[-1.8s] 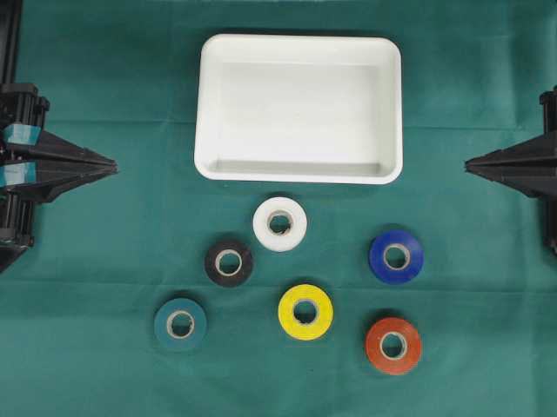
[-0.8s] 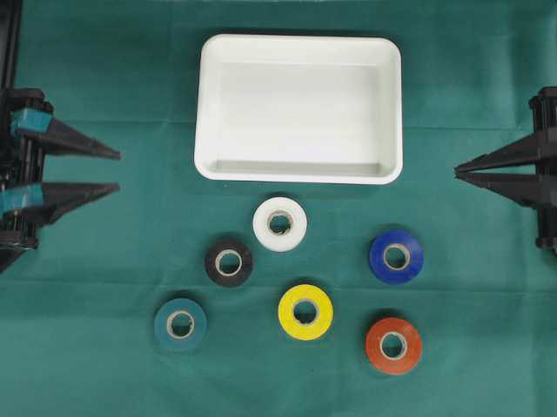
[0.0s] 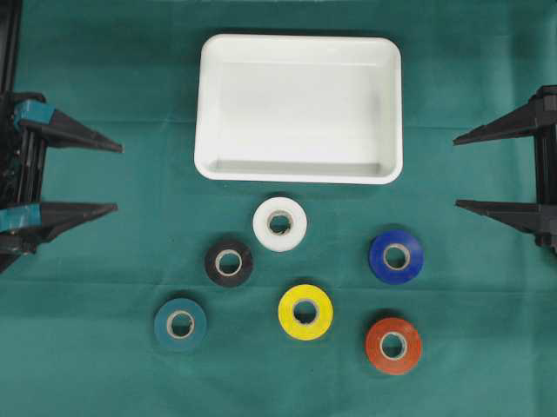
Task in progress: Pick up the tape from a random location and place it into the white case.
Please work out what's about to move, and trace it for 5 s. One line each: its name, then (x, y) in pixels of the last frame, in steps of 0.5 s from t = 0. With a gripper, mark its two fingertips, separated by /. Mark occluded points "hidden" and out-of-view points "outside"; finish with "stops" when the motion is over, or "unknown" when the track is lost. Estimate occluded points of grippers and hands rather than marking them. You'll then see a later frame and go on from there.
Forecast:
robot's left gripper: (124, 142)/(116, 219) (124, 179)/(105, 257) (176, 189)/(159, 267) (226, 208)/(210, 284) (233, 227)/(218, 300) (226, 235)/(217, 303) (225, 235)/(216, 303) (225, 234)/(216, 302) (231, 239)/(224, 304) (231, 244)/(225, 304) (232, 247)/(226, 305)
robot's right gripper: (463, 211)/(457, 135) (463, 211)/(456, 135) (460, 211)/(454, 135) (459, 212)/(453, 136) (458, 212)/(452, 137) (458, 213)/(452, 138) (457, 213)/(451, 139) (455, 214)/(449, 140) (454, 215)/(448, 141) stops

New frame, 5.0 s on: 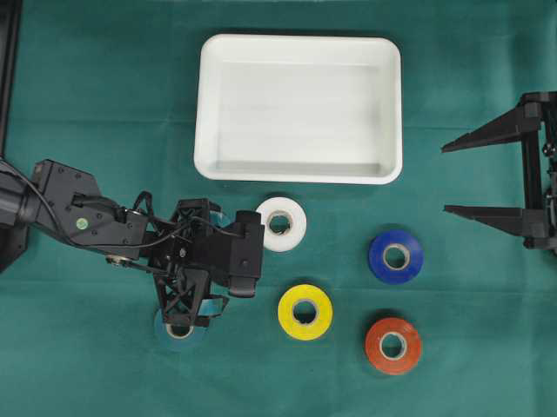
black tape roll: hidden hidden hidden hidden hidden (206, 243) (205, 243) (204, 242) (199, 196) (194, 140) (188, 84)
robot's left gripper: (232, 247)/(226, 305) (232, 253)/(225, 308) (228, 272)/(227, 283) (224, 273)/(223, 284) (221, 269)/(219, 281) (209, 259)/(207, 273) (203, 256)/(201, 270) (204, 256)/(202, 270) (204, 256)/(201, 270) (212, 185)/(213, 198) (195, 91)/(198, 103)

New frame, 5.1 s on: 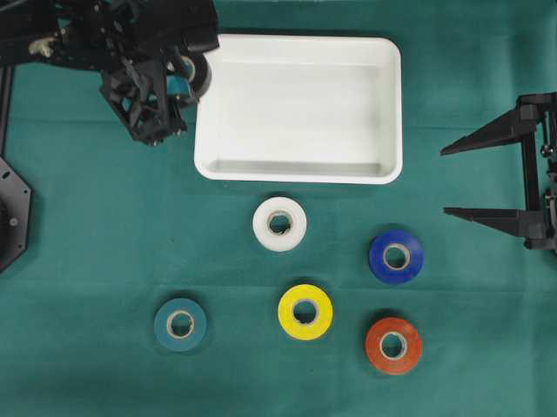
black tape roll: (187, 74) (222, 70) (294, 76) (307, 76) (306, 76) (304, 78) (305, 88) (303, 96) (300, 99) (297, 107) (297, 107)
robot's left gripper: (192, 84)/(195, 96) (230, 79)/(233, 91) (303, 86)/(305, 98) (313, 85)/(315, 97) (312, 85)/(314, 97) (310, 87)/(312, 99) (310, 96)/(312, 107) (309, 105)/(311, 115) (308, 107)/(310, 117) (298, 91)/(305, 142) (307, 80)/(313, 135)

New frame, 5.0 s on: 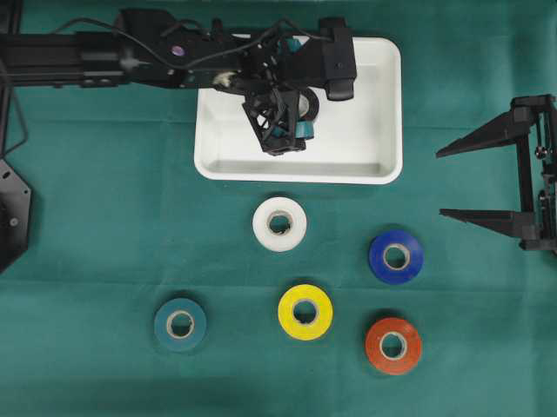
robot's left gripper: (307, 80)/(313, 134) (305, 50)/(313, 113) (317, 97)/(317, 161) (326, 150)/(320, 216) (274, 141)/(269, 211) (170, 122)/(165, 200) (136, 140)/(132, 212) (128, 156)/(123, 224) stops
robot's right gripper: (444, 219)/(438, 148) (444, 218)/(438, 147) (444, 218)/(438, 146) (444, 217)/(438, 145) (444, 217)/(438, 145) (444, 217)/(438, 144) (444, 217)/(439, 144) (444, 220)/(438, 148) (451, 249)/(438, 178) (449, 267)/(432, 196) (402, 285)/(385, 214)

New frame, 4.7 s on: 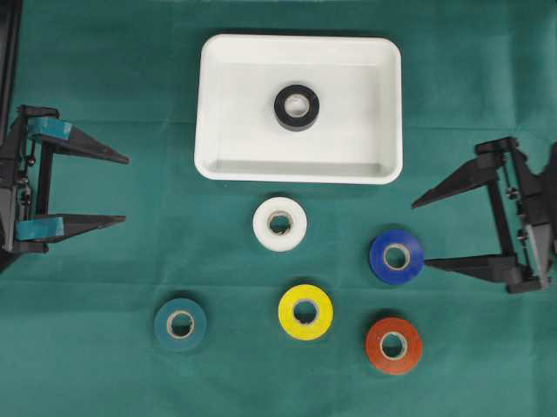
robot's right gripper: (432, 271)/(415, 200) (371, 294)/(355, 224) (292, 318)/(277, 248) (285, 321)/(270, 251) (300, 317)/(291, 250) (312, 312)/(303, 247) (312, 311)/(304, 246) (309, 312)/(301, 247) (302, 315)/(295, 256) (297, 317)/(292, 261) (297, 317)/(292, 262)

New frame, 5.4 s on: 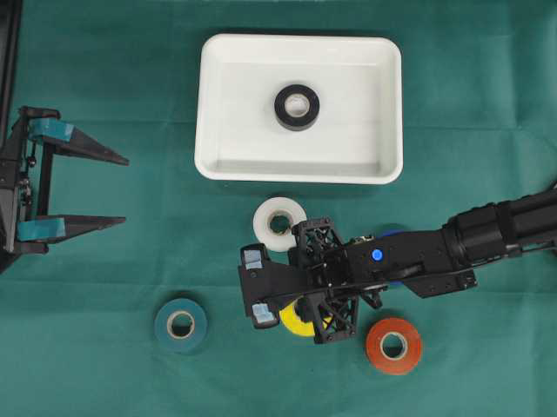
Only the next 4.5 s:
yellow tape roll: (306, 308) (306, 306) (313, 303) (328, 296) (339, 290) (341, 289) (341, 288) (337, 270) (322, 197) (323, 101)
robot's right gripper: (297, 305)/(294, 276) (298, 300)/(296, 279) (308, 294)/(306, 273) (322, 286)/(320, 261) (333, 276)/(330, 250) (333, 276)/(331, 250) (333, 276)/(331, 251) (330, 267)/(328, 241) (315, 186)/(317, 162) (315, 88)/(322, 66)

